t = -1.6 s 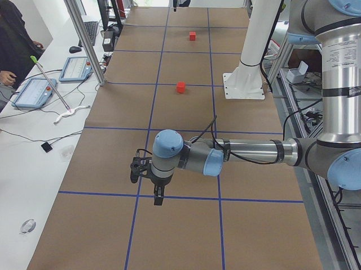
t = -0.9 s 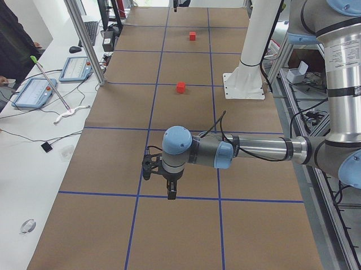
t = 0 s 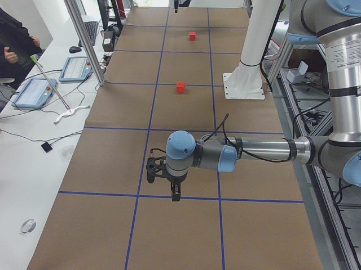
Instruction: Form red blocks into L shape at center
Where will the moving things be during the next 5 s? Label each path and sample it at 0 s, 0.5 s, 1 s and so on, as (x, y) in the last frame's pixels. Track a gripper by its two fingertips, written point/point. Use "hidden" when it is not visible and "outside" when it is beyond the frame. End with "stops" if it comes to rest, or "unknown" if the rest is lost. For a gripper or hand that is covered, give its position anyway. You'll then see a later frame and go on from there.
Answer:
red block: (192, 37) (192, 37) (192, 37) (192, 37) (192, 37) (192, 37) (192, 37) (192, 37) (186, 39) (186, 50) (187, 69)
robot's left gripper: (174, 197)/(174, 177) (174, 196)/(174, 176) (173, 196)/(173, 175) (173, 196)/(173, 175) (173, 196)/(173, 175) (173, 194)/(173, 173) stops
robot's right gripper: (177, 14)/(178, 10) (179, 19)/(180, 14) (183, 26)/(184, 22) (190, 31)/(191, 27) (193, 36)/(193, 31) (193, 38)/(193, 33) (193, 40)/(193, 36) (192, 38)/(192, 36) (187, 40)/(187, 38) (186, 56)/(187, 52) (188, 73)/(189, 69)

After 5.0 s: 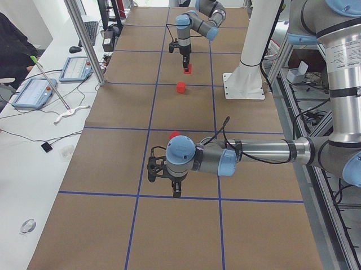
red block: (187, 69) (189, 77) (191, 84) (188, 87) stops
robot's left gripper: (175, 192)/(175, 171) (175, 190)/(175, 169) (175, 189)/(175, 168) (176, 188)/(175, 167) (175, 188)/(175, 167) (175, 188)/(175, 167) (175, 187)/(175, 167) (176, 187)/(175, 167) (176, 187)/(175, 166) (176, 186)/(176, 165) (176, 184)/(176, 163)
robot's right gripper: (187, 72)/(188, 68) (191, 84)/(192, 79) (191, 88)/(192, 83) (188, 91)/(189, 86) stops

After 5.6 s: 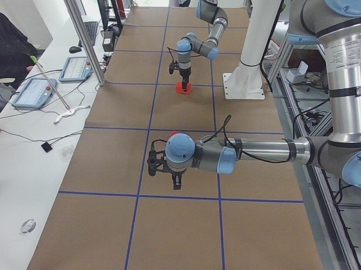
red block: (175, 138) hidden hidden (175, 138) (175, 138) (175, 138) (175, 138) (175, 138) (175, 138) (175, 124) (174, 110)
robot's left gripper: (176, 183)/(176, 163) (172, 166)/(171, 147) (172, 151)/(174, 136) (172, 144)/(180, 132) (173, 142)/(182, 132) (171, 141)/(181, 131) (170, 141)/(180, 132) (170, 143)/(180, 133) (171, 144)/(179, 135) (174, 139)/(177, 132) (173, 117)/(172, 110)
robot's right gripper: (186, 92)/(188, 84) (183, 80)/(185, 73) (177, 61)/(181, 55) (175, 54)/(177, 47) (175, 51)/(177, 44) stops

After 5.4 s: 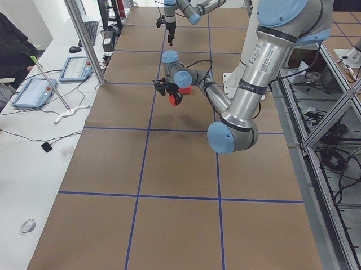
red block: (174, 100) (173, 96) (172, 93) (172, 90) (175, 91) (177, 91) stops
robot's left gripper: (177, 105)/(172, 100) (176, 96)/(169, 94) (176, 94)/(168, 93) (177, 93)/(169, 93) (180, 93)/(172, 93) (182, 94)/(175, 94) (183, 94)/(176, 94) stops

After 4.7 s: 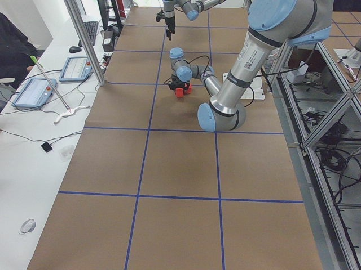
robot's left gripper: (184, 94)/(176, 94) (186, 93)/(175, 93) (186, 93)/(174, 92) (192, 100)/(180, 99) (198, 109)/(185, 106) (193, 118)/(182, 110) (176, 146)/(171, 131) (165, 173)/(166, 156) (163, 178)/(165, 159) (160, 182)/(166, 164) (160, 180)/(167, 162)
robot's right gripper: (171, 42)/(174, 35) (171, 42)/(174, 35) (171, 42)/(175, 35) (171, 42)/(175, 35) (171, 41)/(174, 35) (170, 37)/(173, 30) (170, 23)/(172, 17) (170, 12)/(171, 7) stops

